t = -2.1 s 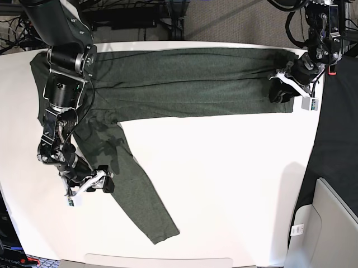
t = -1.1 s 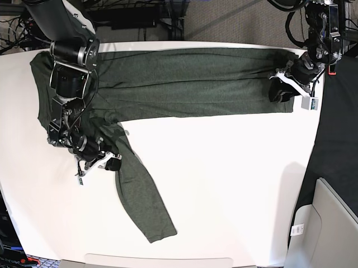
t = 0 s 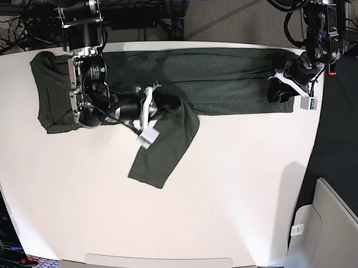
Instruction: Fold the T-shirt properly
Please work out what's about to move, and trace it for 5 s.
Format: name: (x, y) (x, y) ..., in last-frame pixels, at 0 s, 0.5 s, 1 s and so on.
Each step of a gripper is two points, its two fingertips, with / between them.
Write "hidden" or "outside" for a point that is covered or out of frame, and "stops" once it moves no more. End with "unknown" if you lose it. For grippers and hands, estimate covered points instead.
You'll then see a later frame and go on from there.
dark green long-sleeved T-shirt: (158, 93) (159, 91) (159, 90) (159, 90) (159, 90) (159, 89) (158, 87) stops
robot's left gripper: (277, 99)/(270, 98) (277, 99)/(270, 98) (274, 98)/(267, 97) (272, 97)/(265, 97) (272, 97)/(265, 97) (272, 97)/(265, 97) (272, 97)/(265, 97) (286, 101)/(279, 101) (305, 105)/(297, 106) (304, 89)/(293, 91) (303, 92)/(290, 94)
robot's right gripper: (178, 104)/(178, 105) (188, 75)/(188, 76) (146, 114)/(131, 129) (153, 142)/(138, 150) (162, 146)/(147, 153) (170, 132)/(170, 132) (229, 113)/(229, 113) (273, 87)/(273, 88) (265, 82)/(264, 86) (231, 114)/(223, 127) (171, 114)/(162, 127)

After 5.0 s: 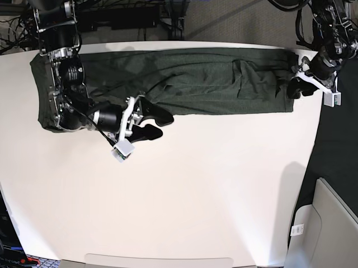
dark green long-sleeved T-shirt: (157, 85) (157, 85) (157, 85) (156, 85) (155, 85) (150, 85) (147, 85) (146, 85) (151, 87) (159, 89) (147, 89)
robot's left gripper: (301, 92)/(289, 94) (310, 89)/(299, 92) (299, 80)/(288, 84) (285, 81)/(274, 83) (278, 85)/(269, 88) (269, 92)/(261, 94) (261, 90)/(253, 92) (256, 86)/(253, 86) (276, 88)/(274, 89) (287, 108)/(285, 108) (246, 110)/(243, 110)
robot's right gripper: (172, 116)/(163, 129) (155, 114)/(146, 127) (155, 114)/(145, 127) (155, 115)/(146, 128) (155, 114)/(146, 127) (155, 114)/(146, 127) (152, 113)/(142, 126) (148, 114)/(139, 127) (131, 111)/(121, 124) (129, 106)/(118, 119) (116, 116)/(104, 127)

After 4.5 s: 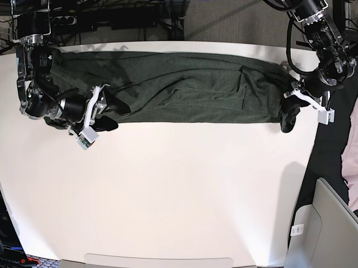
dark green long-sleeved T-shirt: (159, 89) (147, 89) (136, 88) (133, 88) (131, 88) stops
robot's left gripper: (287, 108)/(285, 108) (246, 110)/(243, 110) (190, 110)/(187, 109) (181, 109)/(178, 108) (158, 104)/(156, 103) (179, 107)/(169, 103) (208, 92)/(198, 88) (169, 78)/(160, 72) (163, 75)/(154, 68) (225, 103)/(216, 99) (228, 93)/(218, 90)
robot's right gripper: (129, 106)/(118, 119) (116, 116)/(104, 127) (104, 119)/(92, 128) (105, 120)/(93, 129) (105, 120)/(93, 129) (107, 120)/(95, 129) (105, 121)/(94, 130) (108, 122)/(97, 131) (109, 122)/(97, 131) (94, 122)/(82, 129) (53, 113)/(41, 118)

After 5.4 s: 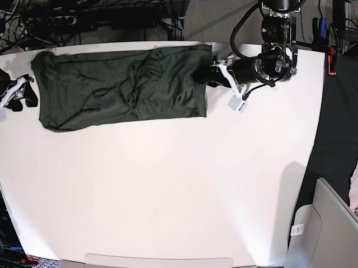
dark green long-sleeved T-shirt: (119, 87) (116, 88) (121, 88) (121, 88) (121, 88) (120, 88) (119, 88) (118, 88) (122, 89) (127, 89) (129, 90)
robot's left gripper: (206, 81)/(197, 77) (203, 85)/(201, 85) (229, 97)/(227, 97) (224, 89)/(219, 89) (221, 83)/(215, 83) (206, 79)/(200, 78) (212, 83)/(204, 82) (205, 73)/(197, 72) (194, 69)/(193, 68) (218, 82)/(217, 81) (218, 81)/(216, 81)
robot's right gripper: (39, 100)/(26, 104) (37, 94)/(23, 99) (38, 91)/(25, 95) (37, 98)/(23, 100) (34, 99)/(21, 102) (34, 102)/(21, 104) (35, 102)/(21, 104) (35, 103)/(21, 106) (35, 103)/(21, 106) (44, 97)/(31, 99) (55, 95)/(39, 96)

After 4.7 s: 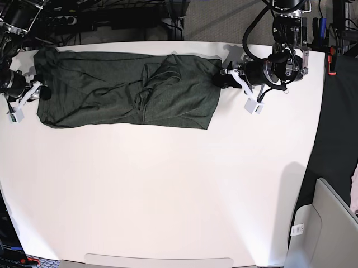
dark green long-sleeved T-shirt: (128, 90) (129, 90) (131, 90) (134, 91) (140, 94) (142, 96) stops
robot's left gripper: (218, 81)/(216, 80) (216, 81)/(214, 81) (216, 81)/(214, 80) (216, 81)/(214, 80) (209, 81)/(207, 81) (208, 86)/(206, 86) stops
robot's right gripper: (51, 92)/(38, 94) (61, 97)/(45, 97) (81, 91)/(67, 91) (81, 89)/(78, 89) (99, 123)/(97, 123) (164, 124)/(162, 125) (124, 132)/(115, 137) (72, 107)/(61, 112) (66, 94)/(47, 102) (76, 93)/(59, 96) (92, 100)/(74, 103)

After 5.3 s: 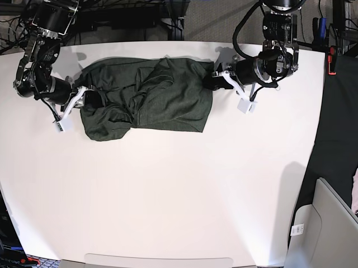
dark green long-sleeved T-shirt: (145, 96) (157, 97) (170, 97) (177, 95) (185, 93) (198, 91) (201, 91) (200, 91) (199, 90) (200, 90) (207, 90)
robot's left gripper: (208, 83)/(207, 83) (208, 83)/(206, 83) (208, 80)/(206, 80) (208, 82)/(206, 82) (226, 85)/(224, 86) (235, 91)/(232, 91) (264, 91)/(257, 93) (222, 88)/(216, 87) (210, 89)/(201, 89) (213, 87)/(209, 86) (248, 90)/(247, 91)
robot's right gripper: (103, 99)/(94, 101) (131, 111)/(128, 112) (184, 103)/(181, 106) (200, 88)/(193, 97) (162, 109)/(154, 118) (150, 114)/(141, 123) (151, 118)/(142, 127) (153, 118)/(144, 126) (154, 119)/(145, 127) (154, 121)/(145, 129) (158, 123)/(149, 130)

